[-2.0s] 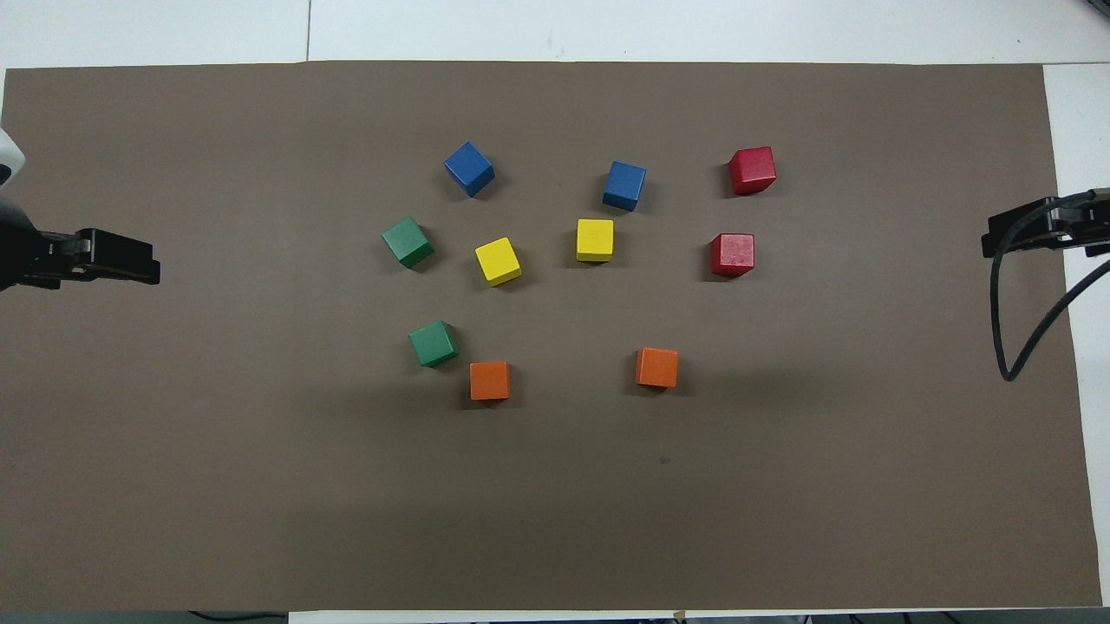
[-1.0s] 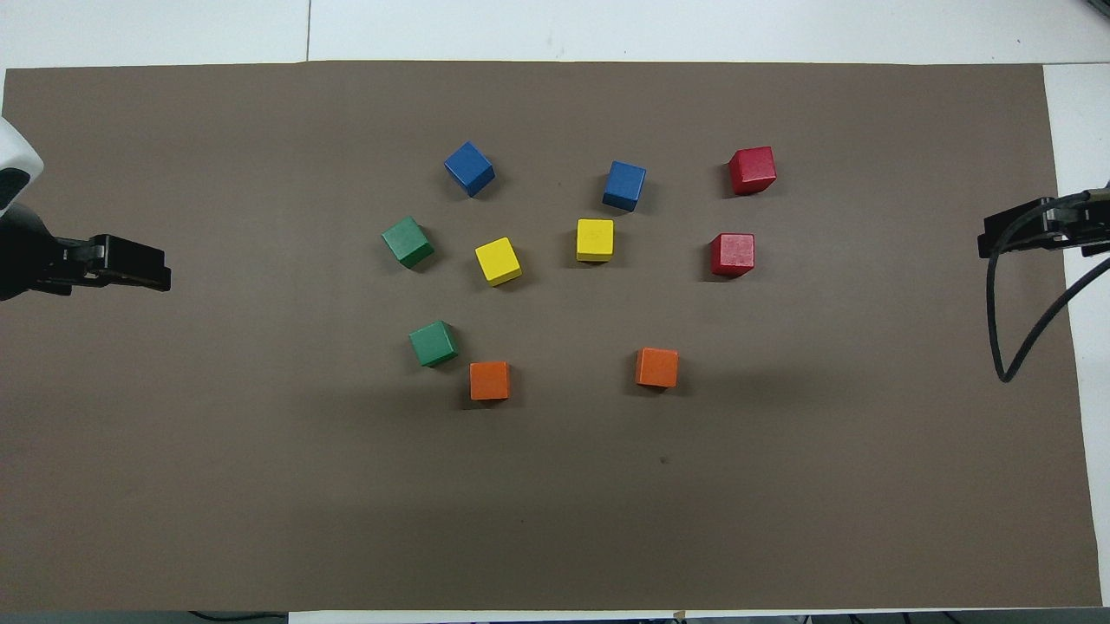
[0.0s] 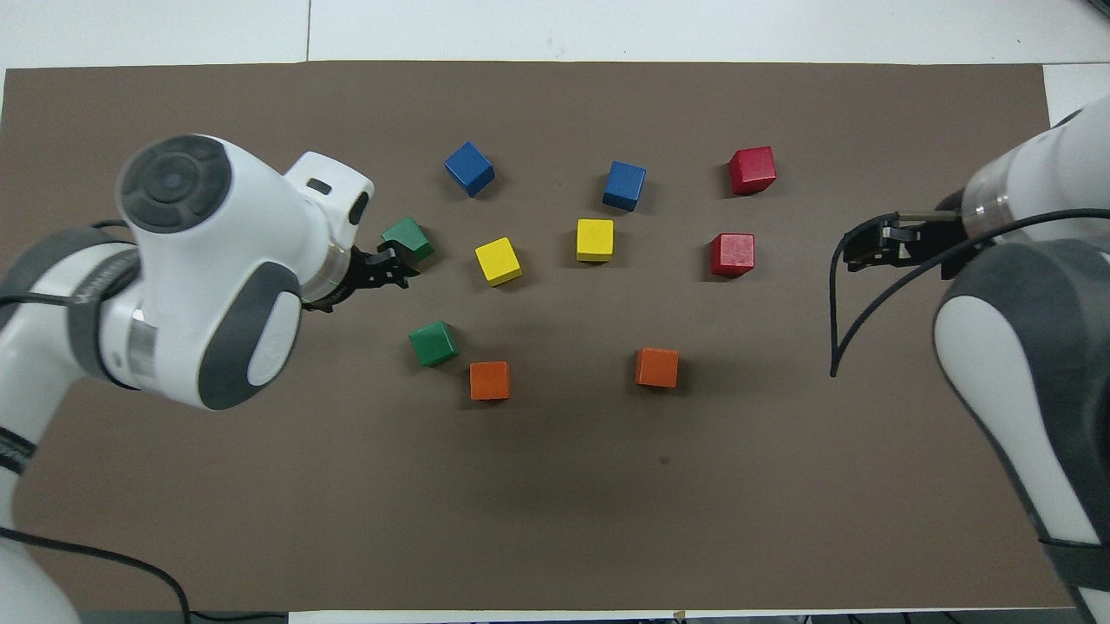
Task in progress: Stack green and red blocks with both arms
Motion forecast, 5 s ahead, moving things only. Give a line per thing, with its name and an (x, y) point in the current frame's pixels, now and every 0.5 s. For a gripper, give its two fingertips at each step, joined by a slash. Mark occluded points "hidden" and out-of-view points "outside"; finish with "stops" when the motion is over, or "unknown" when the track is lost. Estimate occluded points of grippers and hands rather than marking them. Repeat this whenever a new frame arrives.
green block: (434, 343) (434, 343) (434, 343) (434, 343) (429, 340) (305, 311) (229, 284) (224, 271) stops
red block: (732, 255) (732, 255) (732, 255) (732, 255) (729, 255) (727, 256) (768, 253) (841, 248) (872, 253) stops
robot's left gripper: (401, 278)/(332, 301) (450, 306)/(391, 329) (456, 323)/(399, 346) (463, 329)/(408, 355) (448, 329)/(417, 344) (325, 304)/(288, 309) (243, 284)/(206, 287) (243, 268)/(209, 274) (250, 270)/(216, 276) (256, 249)/(195, 259) (376, 200)/(317, 231)
robot's right gripper: (939, 267)/(853, 260) (836, 245)/(767, 235) (802, 239)/(738, 229) (766, 239)/(705, 231) (757, 247)/(698, 243) (749, 250)/(709, 248) (755, 249)/(721, 248) (875, 234)/(839, 237) (891, 245)/(857, 248) (890, 248)/(856, 251) (908, 235)/(847, 240)

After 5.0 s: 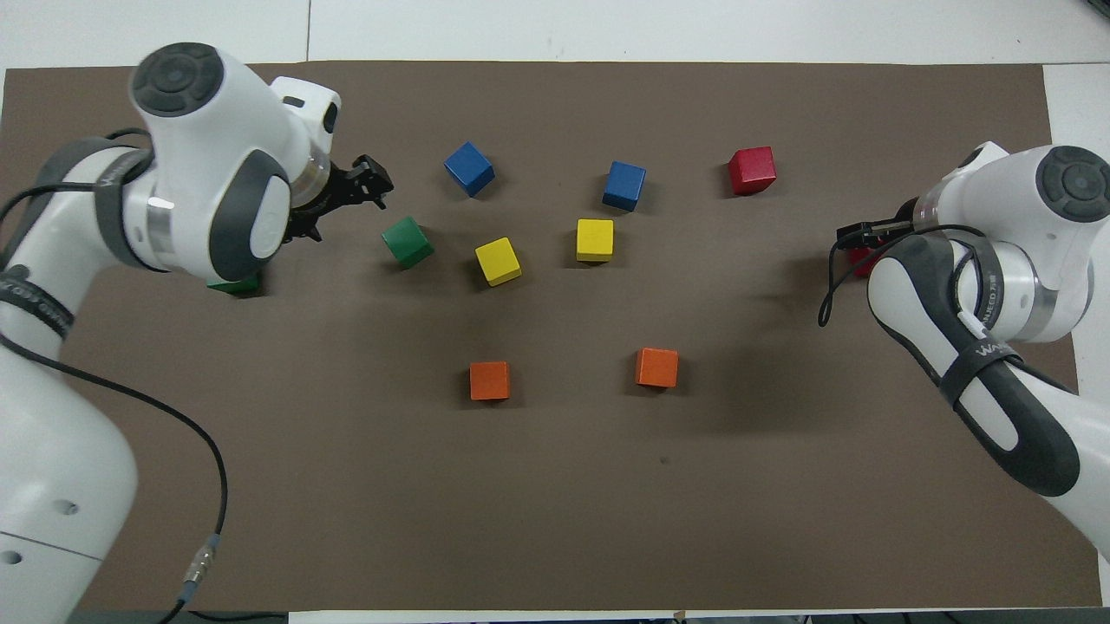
green block: (408, 243) (408, 243) (408, 243) (408, 243) (407, 246) (349, 239) (200, 249) (206, 267) stops
red block: (751, 170) (751, 170) (751, 170) hidden hidden hidden hidden hidden hidden (886, 253) (896, 245)
robot's left gripper: (386, 200)/(329, 231) (417, 191)/(363, 222) (425, 211)/(377, 245) (426, 214)/(380, 250) (424, 224)/(396, 247) (368, 226)/(333, 241) (225, 246)/(185, 246) (230, 263)/(192, 263) (233, 258)/(195, 261) stops
robot's right gripper: (908, 232)/(846, 237) (847, 179)/(781, 187) (808, 155)/(745, 161) (793, 153)/(731, 157) (795, 149)/(734, 152) (787, 159)/(728, 162) (770, 168)/(733, 171) (781, 171)/(746, 174) (906, 207)/(869, 214) (920, 250)/(884, 256) (908, 238)/(871, 244)

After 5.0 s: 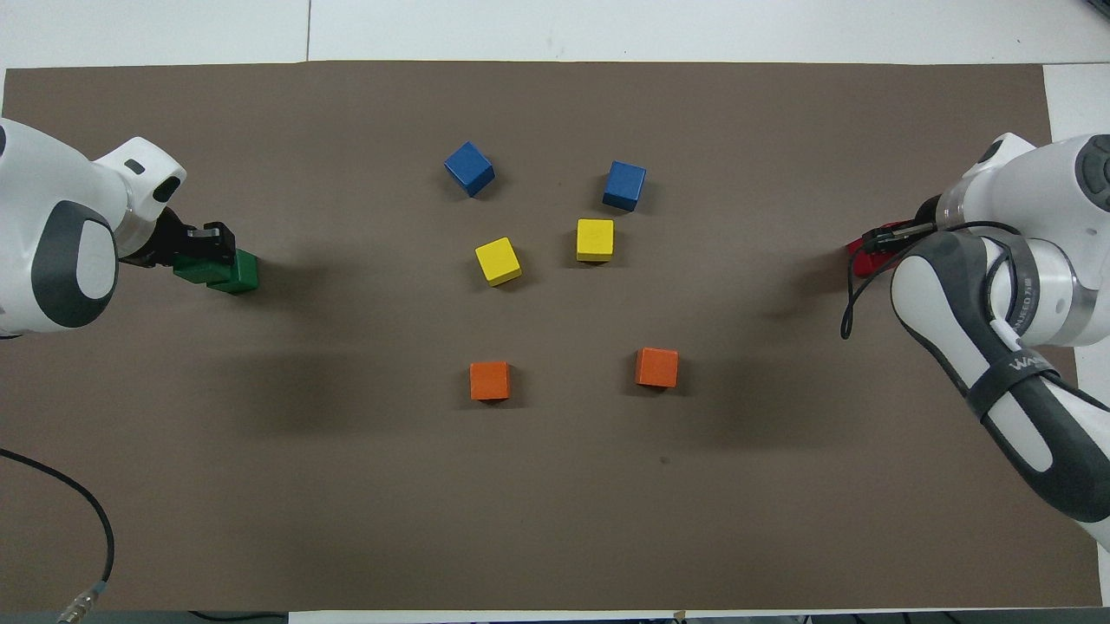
robot's left gripper: (225, 255)/(188, 260) (230, 256)/(194, 262) (243, 258)/(187, 265) (233, 257)/(168, 266) (199, 291)/(121, 299) (180, 320)/(97, 328) (191, 307)/(108, 314) (187, 308)/(104, 315) (188, 307)/(105, 314) (169, 307)/(78, 312) (157, 301)/(64, 308)
robot's right gripper: (909, 238)/(873, 244) (901, 241)/(866, 247) (904, 238)/(869, 244) (904, 239)/(868, 244) (918, 237)/(857, 246) (975, 220)/(903, 231) (1052, 253)/(967, 266) (1083, 278)/(993, 291) (1106, 270)/(1011, 281) stops

